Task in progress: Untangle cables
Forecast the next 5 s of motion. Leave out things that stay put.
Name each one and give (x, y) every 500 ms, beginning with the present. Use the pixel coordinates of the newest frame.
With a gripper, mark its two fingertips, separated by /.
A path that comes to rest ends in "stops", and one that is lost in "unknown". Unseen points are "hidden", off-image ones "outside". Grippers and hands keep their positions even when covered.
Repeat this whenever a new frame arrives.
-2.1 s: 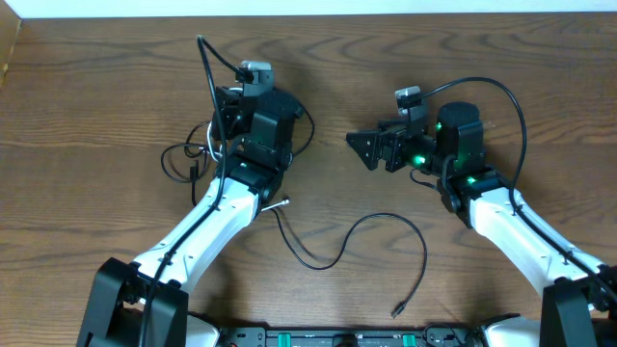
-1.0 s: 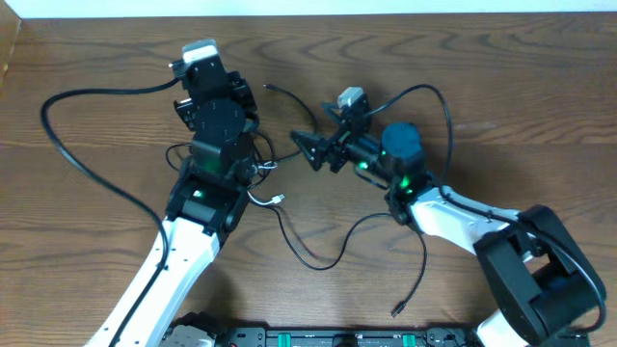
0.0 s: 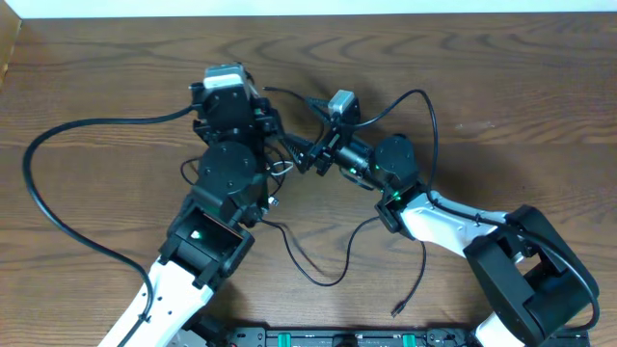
white cable: (266, 154) (284, 150) (284, 143) (278, 138) (272, 133) (268, 129) (269, 127) (269, 127) (264, 138) (259, 145) (253, 149)
robot's left gripper: (238, 67)/(240, 67) (275, 80)/(277, 80) (256, 106)/(258, 105) (204, 123)/(206, 122) (166, 135)/(168, 134) (160, 115)/(162, 114) (137, 80)/(140, 79) (153, 70)/(155, 69) (167, 67)/(169, 66) (207, 80)/(209, 80) (237, 86)/(239, 86)
robot's right gripper: (278, 134)/(304, 103) (277, 129)/(303, 98) (303, 100)/(336, 79) (304, 101)/(338, 82) (312, 94)/(345, 77) (312, 94)/(345, 77) (318, 91)/(351, 75) (297, 121)/(323, 92) (307, 124)/(324, 104) (294, 144)/(311, 109) (270, 149)/(292, 108)

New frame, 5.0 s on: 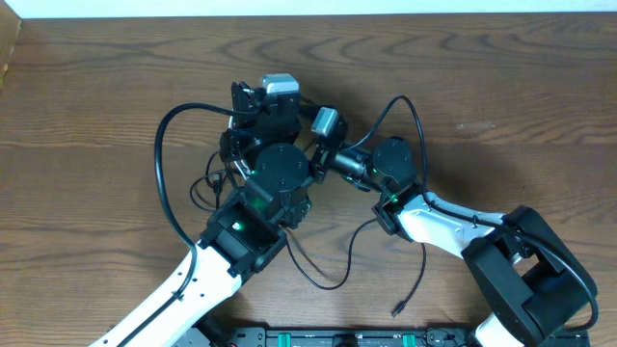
white cable: (253, 149) (266, 149) (285, 141) (301, 127) (331, 124) (426, 102) (487, 118) (500, 140) (501, 158) (497, 184) (486, 195)
tangled black cables: (281, 189) (281, 189) (281, 189) (281, 189) (283, 189) (301, 190) (315, 191) (321, 191) (332, 192) stops
robot's left gripper: (237, 86)/(239, 86) (248, 95)/(250, 95) (276, 119)/(286, 120) (250, 114)/(303, 117) (186, 105)/(242, 95) (213, 124)/(266, 126) (257, 141)/(301, 151) (266, 149)/(307, 161) (274, 152)/(315, 165) stops
robot's right gripper: (270, 149)/(292, 108) (277, 127)/(302, 93) (295, 103)/(304, 93) (317, 89)/(317, 89) (353, 91)/(353, 91) (475, 53)/(475, 53) (602, 65)/(602, 65) outside outside outside outside

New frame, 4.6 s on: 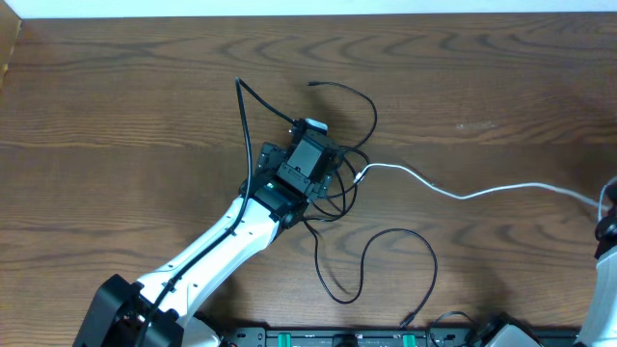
white cable: (496, 189) (483, 197) (470, 205) (476, 195) (469, 182) (458, 173) (442, 189) stops
robot's left gripper: (275, 152)/(316, 166) (279, 154)/(321, 164) (290, 159)/(332, 169) (294, 162)/(336, 172) stops
robot's right gripper: outside outside (561, 227)/(561, 227) (544, 205)/(561, 226) (514, 178)/(546, 213) (489, 147)/(520, 168) (463, 152)/(489, 155) (442, 152)/(463, 148) (391, 179)/(420, 181) (399, 174)/(432, 180) (422, 161)/(455, 172)

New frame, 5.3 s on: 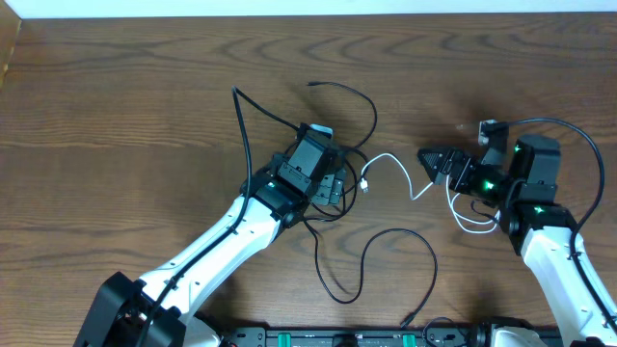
white cable: (441, 192) (440, 193) (440, 196) (440, 195) (440, 193) (440, 193) (438, 192) (418, 150) (448, 113) (520, 126) (563, 142)
robot's right gripper: (420, 152)/(448, 162) (404, 183)/(426, 193) (411, 195)/(442, 205) (398, 204)/(420, 213) (405, 206)/(442, 214) (409, 181)/(441, 195) (409, 186)/(409, 186) (404, 138)/(404, 138) (452, 100)/(452, 100) (530, 123)/(530, 123) (592, 134)/(592, 134)

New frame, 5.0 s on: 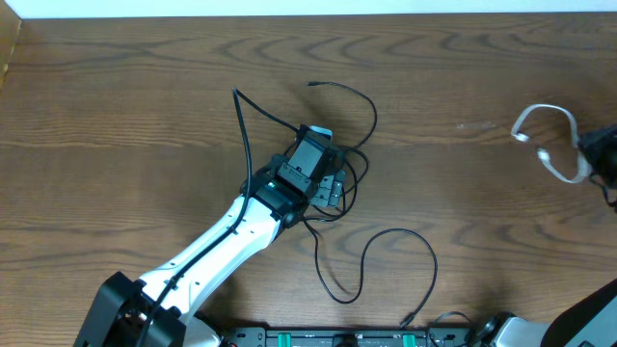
white cable: (563, 142) (603, 159) hidden (603, 165) (601, 161) (601, 161) hidden (601, 161) stops
robot's left gripper: (292, 168)/(334, 178) (293, 167)/(334, 177) (293, 167)/(334, 177) (294, 166)/(335, 176) (293, 166)/(335, 177) (293, 167)/(334, 178) (290, 172)/(331, 183) (286, 157)/(328, 165) (223, 151)/(265, 145) (198, 161)/(239, 149) (198, 161)/(239, 149)
robot's right gripper: (592, 134)/(592, 134) outside outside outside outside (613, 124)/outside (515, 126)/(551, 150) (411, 144)/(452, 144) (358, 190)/(396, 172) (321, 234)/(352, 203) (301, 230)/(332, 199)

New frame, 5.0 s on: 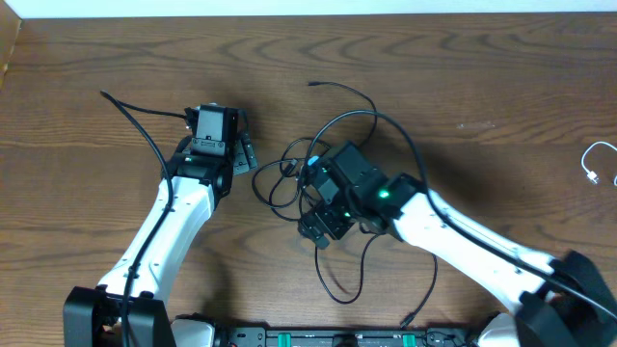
robot's right gripper: (301, 230)/(332, 199) (294, 225)/(327, 201) (288, 215)/(321, 192) (292, 192)/(318, 174) (299, 182)/(309, 175) (293, 181)/(312, 168) (291, 181)/(318, 163) (301, 184)/(334, 164) (301, 207)/(337, 192) (292, 208)/(324, 197) (299, 212)/(299, 212)

